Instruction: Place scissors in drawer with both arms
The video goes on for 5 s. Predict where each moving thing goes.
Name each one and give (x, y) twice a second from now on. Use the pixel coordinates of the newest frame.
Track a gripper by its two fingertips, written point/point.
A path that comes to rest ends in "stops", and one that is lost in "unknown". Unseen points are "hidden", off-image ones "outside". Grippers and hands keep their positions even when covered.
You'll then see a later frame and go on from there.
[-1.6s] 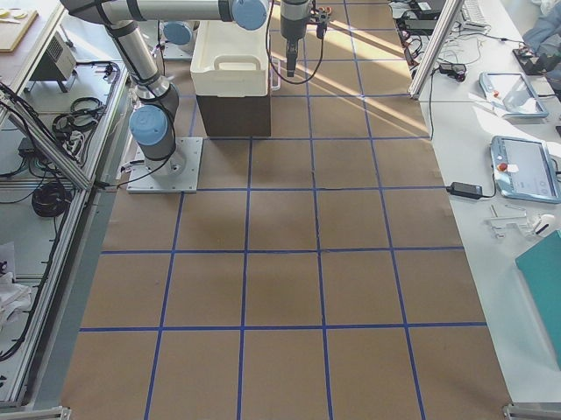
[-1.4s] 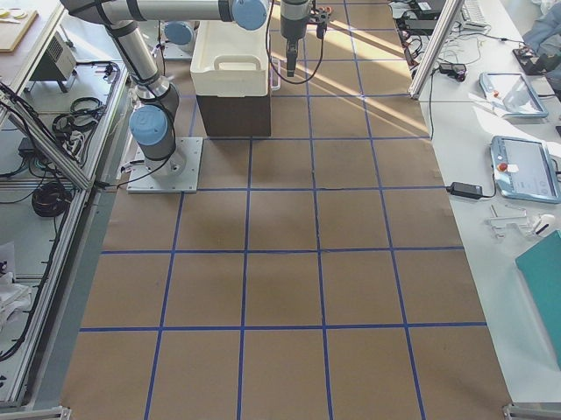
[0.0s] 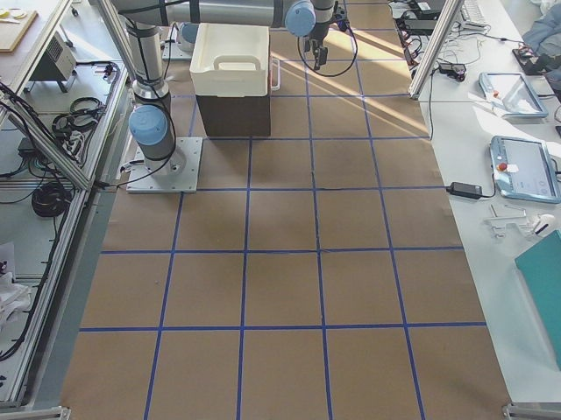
wooden drawer with white handle: (250, 79) (250, 79) (250, 79) (250, 79) (250, 79) (250, 79) (250, 79) (251, 79) (253, 79) (258, 79) (268, 79)
robot's left gripper: outside outside outside (333, 6)/(316, 7) (333, 14)/(317, 14) (332, 17)/(316, 17) (331, 17)/(316, 17) (330, 18)/(316, 18) (328, 19)/(319, 19) (327, 17)/(321, 17) (331, 11)/(325, 11)
robot's right gripper: (307, 52)/(317, 69) (297, 56)/(316, 67) (290, 63)/(310, 71) (283, 67)/(302, 74) (279, 70)/(297, 77) (274, 74)/(292, 82) (272, 75)/(290, 83) (275, 79)/(287, 85) (278, 81)/(288, 85) (286, 82)/(296, 85) (295, 82)/(306, 85)

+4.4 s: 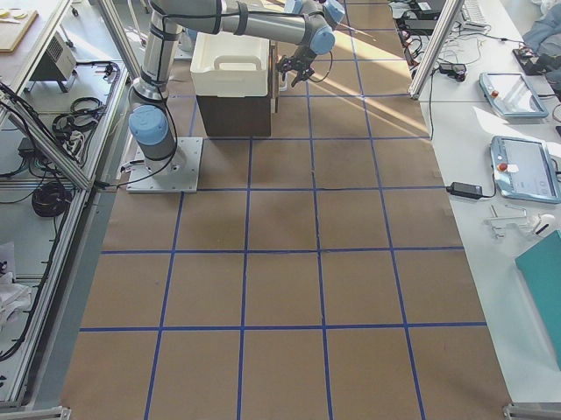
wooden drawer with white handle: (256, 79) (265, 79) (275, 79) (283, 80) (290, 80) stops
robot's left gripper: (327, 17)/(321, 17) (330, 13)/(324, 13) (334, 8)/(327, 8) (332, 4)/(325, 4) outside stops
robot's right gripper: (283, 82)/(293, 86) (293, 81)/(303, 85) (301, 84)/(312, 86) (309, 83)/(319, 85) (315, 84)/(326, 85) (317, 86)/(328, 87) (319, 87)/(329, 87) (321, 86)/(330, 86) (321, 86)/(332, 86) (324, 76)/(342, 75) (324, 63)/(345, 65)

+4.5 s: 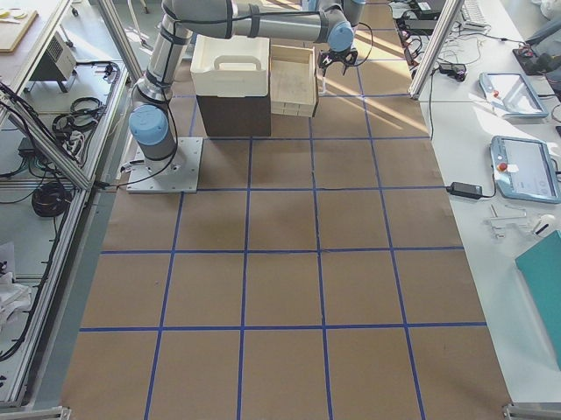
robot's left gripper: (327, 2)/(320, 2) (327, 3)/(320, 2) (328, 3)/(321, 3) (329, 15)/(321, 14) (325, 25)/(317, 25) (317, 37)/(309, 36) (307, 51)/(298, 50) (298, 60)/(290, 59) (293, 64)/(285, 63) stops
robot's right gripper: (324, 76)/(342, 75) (324, 63)/(345, 65) (309, 51)/(330, 60) (295, 45)/(309, 59) (297, 46)/(302, 63) (297, 49)/(298, 66) stops

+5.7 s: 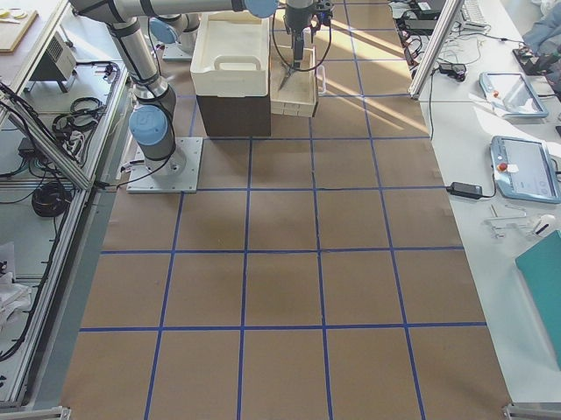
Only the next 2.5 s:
robot's left gripper: (311, 43)/(295, 45) (317, 15)/(306, 21) outside outside outside outside

